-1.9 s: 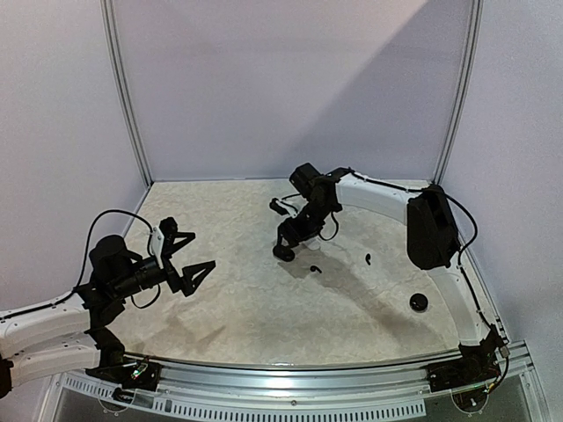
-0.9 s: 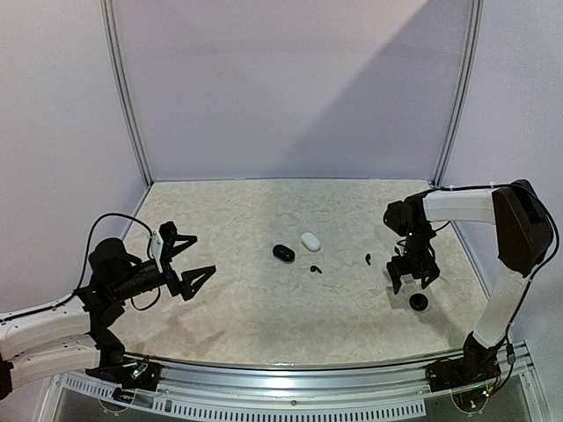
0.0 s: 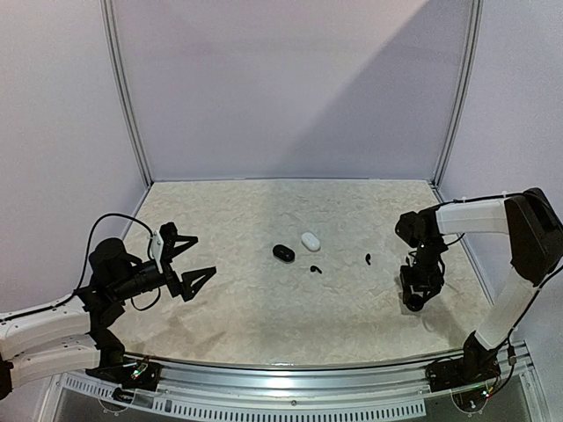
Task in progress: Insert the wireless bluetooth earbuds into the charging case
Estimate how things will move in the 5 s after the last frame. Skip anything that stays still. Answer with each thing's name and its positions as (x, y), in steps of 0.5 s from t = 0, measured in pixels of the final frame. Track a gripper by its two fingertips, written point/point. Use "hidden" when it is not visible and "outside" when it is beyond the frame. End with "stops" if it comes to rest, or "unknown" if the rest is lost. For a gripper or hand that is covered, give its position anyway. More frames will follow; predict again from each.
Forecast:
round black charging case: (414, 302) (393, 267) (293, 175) (230, 154) (222, 149) (221, 149) (219, 151) (224, 172) (229, 186) (231, 189) (241, 201)
robot's left gripper: (197, 240)/(215, 270) (196, 238)/(214, 267) (183, 204)/(206, 228) (210, 172)/(228, 194) (212, 155)/(228, 173) (214, 149)/(225, 160) (214, 153)/(220, 159) (214, 171)/(218, 177) (223, 189)/(223, 196) (225, 191)/(226, 198) (227, 200)/(231, 230)
robot's right gripper: (406, 301)/(423, 300) (393, 282)/(410, 282) (286, 152)/(302, 153) (218, 151)/(231, 148) (215, 146)/(228, 143) (213, 148)/(225, 144) (208, 152)/(224, 147) (244, 171)/(249, 139) (243, 193)/(242, 172) (234, 192)/(233, 185) (242, 204)/(243, 196)

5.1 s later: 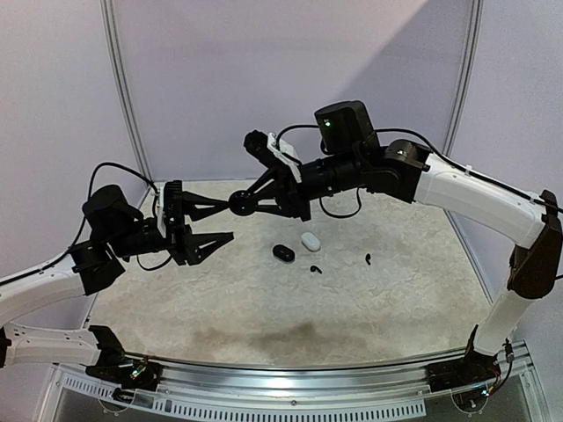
round black charging case: (243, 203) (242, 212) (240, 221) (240, 223) (238, 223) (238, 223) (237, 220) stops
robot's left gripper: (228, 206)/(232, 236) (234, 220)/(237, 240) (238, 224)/(239, 234) (238, 223)/(239, 233) (238, 221)/(240, 235) (239, 223)/(241, 237) (241, 225)/(243, 240) (241, 220)/(243, 233) stops
robot's right gripper: (244, 206)/(245, 198) (241, 220)/(242, 211) (241, 226)/(242, 217) (241, 226)/(241, 216) (239, 227)/(239, 217) (238, 228)/(239, 219) (238, 220)/(238, 211) stops

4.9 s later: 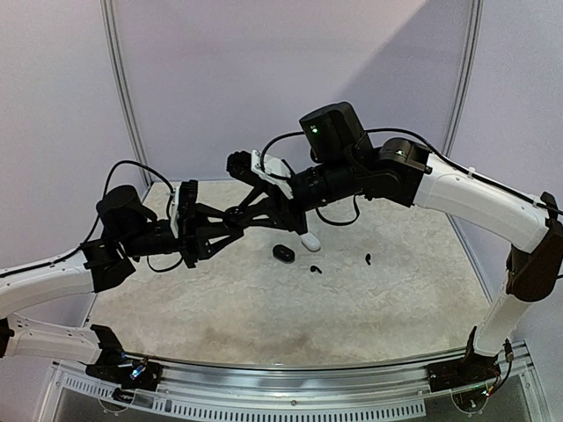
round black charging case: (237, 217) (238, 219) (238, 222) (238, 226) (238, 229) (235, 225) (233, 227) (229, 229) stops
robot's left gripper: (241, 220)/(243, 232) (241, 222)/(242, 231) (241, 228)/(242, 237) (239, 230)/(240, 239) (240, 236)/(241, 245) (238, 232)/(239, 240) (235, 236)/(237, 241) (231, 238)/(233, 244) stops
robot's right gripper: (239, 222)/(239, 212) (238, 227)/(239, 207) (237, 228)/(239, 206) (237, 230)/(239, 210) (238, 220)/(241, 202) (233, 218)/(238, 198) (237, 196)/(244, 178) (327, 187)/(345, 184) (305, 251)/(315, 243) (305, 267)/(313, 256) (310, 271)/(316, 263)

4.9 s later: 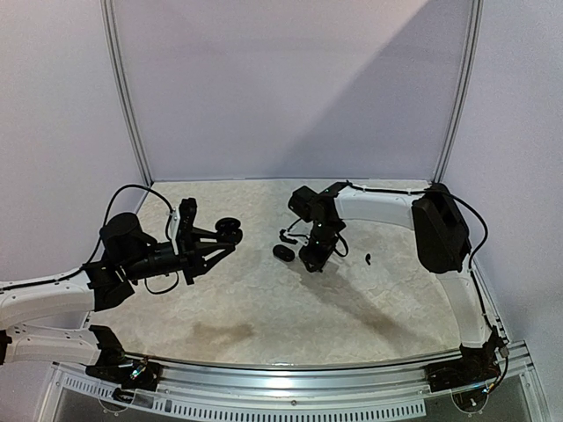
round black charging case: (229, 231) (229, 230) (224, 218) (225, 218) (228, 222) (229, 222) (230, 222) (229, 219) (229, 217) (231, 221) (244, 236)
black earbud: (316, 269) (317, 268) (285, 209) (247, 183) (233, 217) (233, 220) (235, 222) (232, 220) (231, 218) (233, 224) (247, 239)
robot's left gripper: (231, 239)/(233, 245) (231, 238)/(233, 244) (226, 225)/(229, 231) (229, 223)/(231, 230) (233, 227)/(235, 236) (233, 226)/(236, 235) (234, 227)/(237, 235) (234, 224)/(237, 233) (233, 223)/(236, 231) (234, 225)/(237, 233) (247, 238)/(249, 246)
robot's right gripper: (310, 270)/(316, 262) (312, 268)/(314, 266) (284, 208)/(286, 205) (238, 196)/(238, 190) (232, 218)/(232, 210) (234, 222)/(234, 215) (234, 227)/(233, 220) (233, 221)/(233, 214) (233, 217)/(233, 210) (242, 208)/(242, 202) (260, 230)/(259, 223)

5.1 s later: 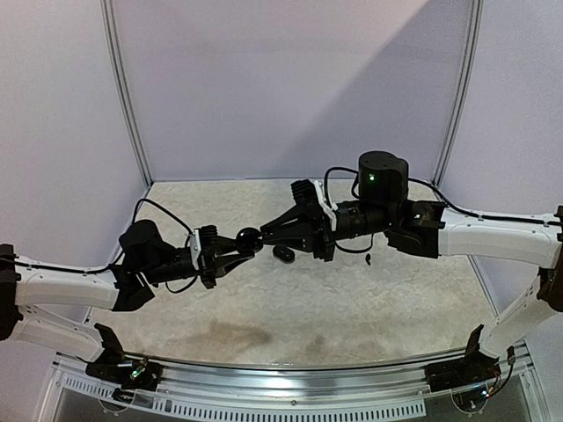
round black charging case: (249, 241) (262, 255) (264, 253) (265, 249) (264, 245) (264, 242) (263, 239) (262, 235) stops
black earbud: (252, 244) (266, 257) (267, 255) (267, 252) (267, 248) (267, 246) (266, 243) (265, 239) stops
robot's left gripper: (251, 245)/(253, 253) (264, 257)/(266, 267) (266, 254)/(268, 263) (267, 251)/(268, 260) (266, 248)/(268, 256) (266, 245)/(268, 253) (265, 242)/(267, 251) stops
robot's right gripper: (264, 239)/(263, 232) (273, 251)/(272, 244) (273, 252)/(273, 245) (272, 245)/(271, 238) (271, 243)/(271, 236) (270, 243)/(269, 237) (267, 238)/(267, 232) (266, 235)/(267, 228) stops

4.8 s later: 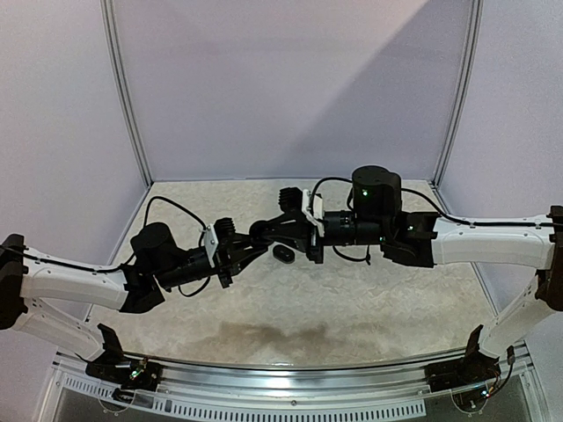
round black charging case: (261, 234) (262, 234) (262, 231) (261, 228) (261, 226) (260, 225) (260, 225) (261, 225) (261, 223) (259, 221) (251, 221)
black earbud: (264, 237) (265, 237) (265, 234) (264, 232) (263, 229) (263, 229) (263, 229) (264, 228) (264, 226) (262, 225) (253, 224)
robot's left gripper: (264, 239)/(267, 247) (264, 240)/(267, 248) (264, 237)/(267, 245) (264, 234)/(267, 242) (263, 232)/(267, 240) (263, 231)/(266, 239) (263, 231)/(266, 239) (263, 231)/(267, 239) (263, 231)/(267, 238) (261, 227)/(265, 234) (252, 228)/(256, 235)
robot's right gripper: (265, 232)/(266, 225) (266, 233)/(266, 226) (268, 228)/(269, 221) (268, 224)/(269, 217) (266, 222)/(267, 215) (266, 222)/(267, 215) (266, 223)/(268, 216) (271, 218)/(273, 211) (273, 218)/(275, 211) (292, 198)/(293, 193) (337, 285)/(340, 282)

